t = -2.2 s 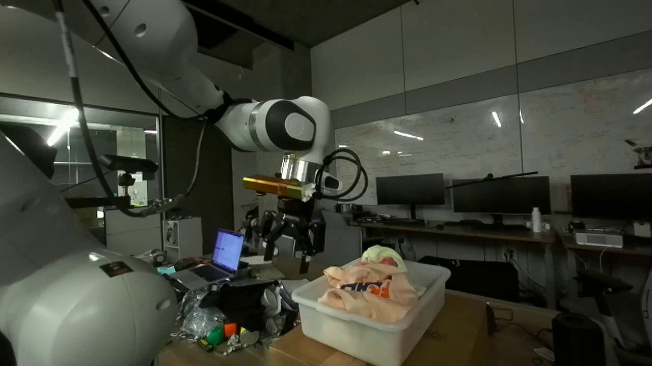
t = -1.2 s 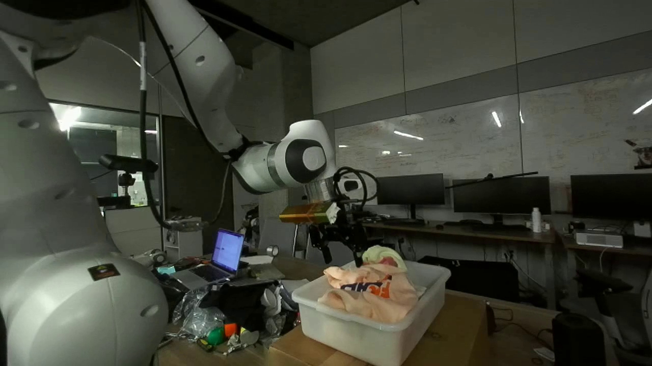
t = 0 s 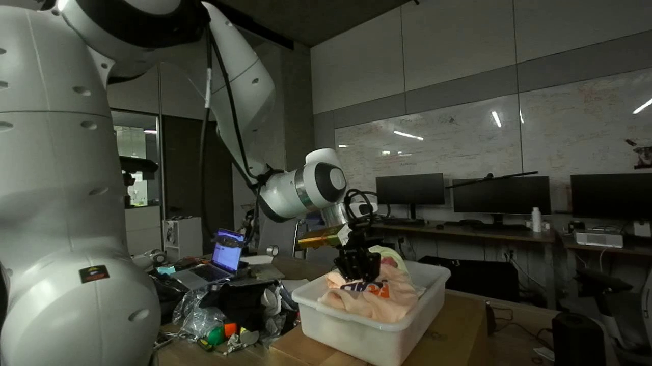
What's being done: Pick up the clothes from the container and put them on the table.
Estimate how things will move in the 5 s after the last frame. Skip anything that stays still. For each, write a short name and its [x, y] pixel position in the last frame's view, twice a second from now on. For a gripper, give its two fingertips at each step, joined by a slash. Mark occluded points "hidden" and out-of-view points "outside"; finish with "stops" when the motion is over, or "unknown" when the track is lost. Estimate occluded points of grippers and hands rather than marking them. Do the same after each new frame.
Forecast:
peach printed shirt: [369, 293] [365, 276] [360, 260] [355, 245] [326, 253] [298, 262] [273, 267] [270, 248] [268, 244] [275, 338] [273, 339]
gripper: [373, 295]/[364, 294] [369, 276]/[366, 275] [365, 216]/[363, 216] [350, 168]/[348, 168] [308, 170]/[306, 169] [254, 203]/[251, 203] [254, 220]/[252, 220] [265, 202]/[262, 202] [276, 193]/[272, 192] [298, 208]/[280, 212] [337, 212]/[314, 217]

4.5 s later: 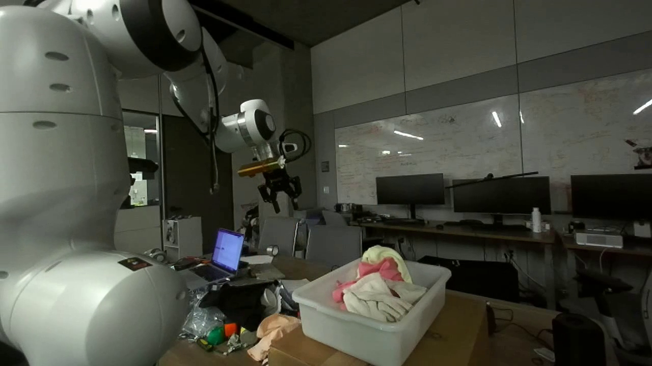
white towel: [381, 299] [381, 299] [381, 299] [381, 299] [381, 300] [382, 301] [383, 302] [385, 301] [384, 289] [377, 272] [363, 264]
gripper: [296, 208]/[279, 211] [334, 211]/[311, 217] [371, 229]/[347, 232] [381, 265]/[356, 261] [381, 296]/[356, 287] [383, 308]/[359, 298] [379, 313]/[364, 306] [375, 304]/[372, 303] [371, 273]/[368, 272] [347, 230]/[345, 229] [325, 210]/[323, 209]

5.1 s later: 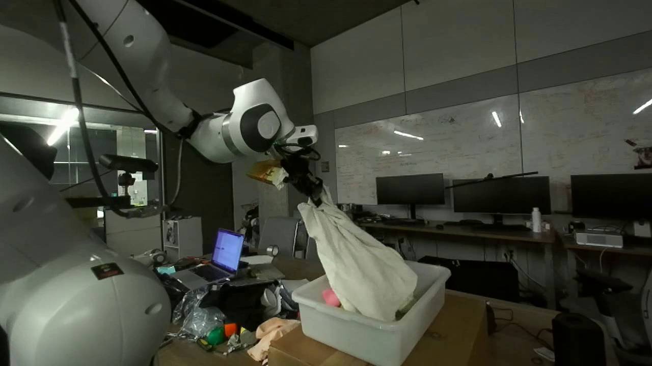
white towel: [360, 262] [331, 244] [303, 219] [291, 219] [271, 236] [263, 291] [264, 344] stops
pink garment: [362, 283] [373, 282] [373, 292] stops
gripper: [319, 205]/[317, 204] [302, 184]/[301, 183] [290, 166]/[288, 166] [282, 172]/[280, 172] [268, 180]/[266, 180] [283, 193]/[270, 195] [316, 204]/[295, 210] [355, 233]/[331, 235] [367, 263]/[341, 256] [366, 285]/[340, 274] [376, 295]/[349, 287]

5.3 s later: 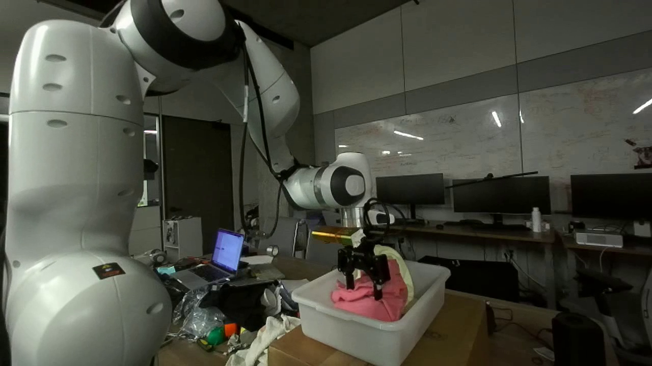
pink garment: [373, 294] [377, 294] [380, 294] [381, 291] [371, 268] [358, 238] [340, 232] [314, 244] [280, 259] [258, 248] [263, 299]
gripper: [378, 298]/[352, 290] [375, 305]/[357, 299] [368, 305]/[365, 304] [371, 294]/[369, 293] [368, 235]/[366, 234] [350, 180]/[348, 180] [333, 171]/[332, 170] [288, 192]/[286, 192] [262, 207]/[260, 207] [255, 202]/[254, 201] [267, 209]/[258, 209]

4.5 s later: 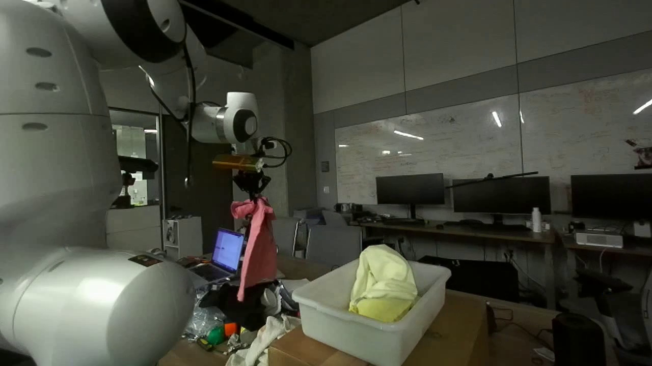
pink garment: [257, 247] [263, 303] [267, 337] stops
gripper: [255, 202]/[254, 201] [269, 209]/[259, 210] [300, 210]/[279, 214] [346, 220]/[323, 223] [373, 239]/[348, 240] [379, 257]/[350, 255] [387, 265]/[356, 265] [396, 272]/[366, 271] [403, 281]/[375, 278] [406, 286]/[378, 283] [405, 295]/[377, 290]

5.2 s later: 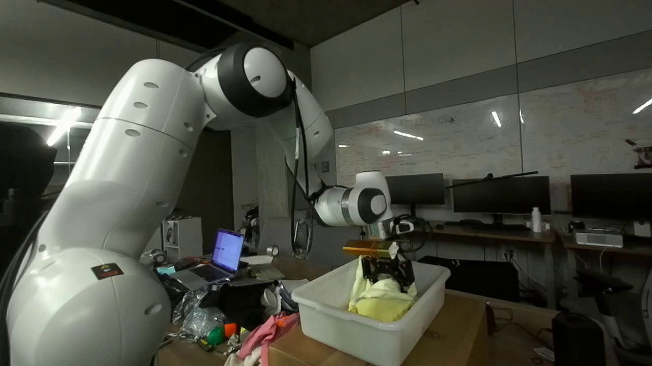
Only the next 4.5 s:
pale yellow cloth: [383, 285] [383, 283] [383, 281] [382, 278] [372, 256] [349, 230] [327, 223] [315, 243] [304, 267] [293, 291]
gripper: [404, 297]/[378, 293] [397, 299]/[387, 297] [393, 293]/[391, 292] [388, 278]/[386, 278] [373, 237]/[371, 237] [345, 206]/[344, 205] [321, 199]/[319, 199] [294, 206]/[292, 206] [291, 212]/[289, 213] [299, 219]/[290, 220]

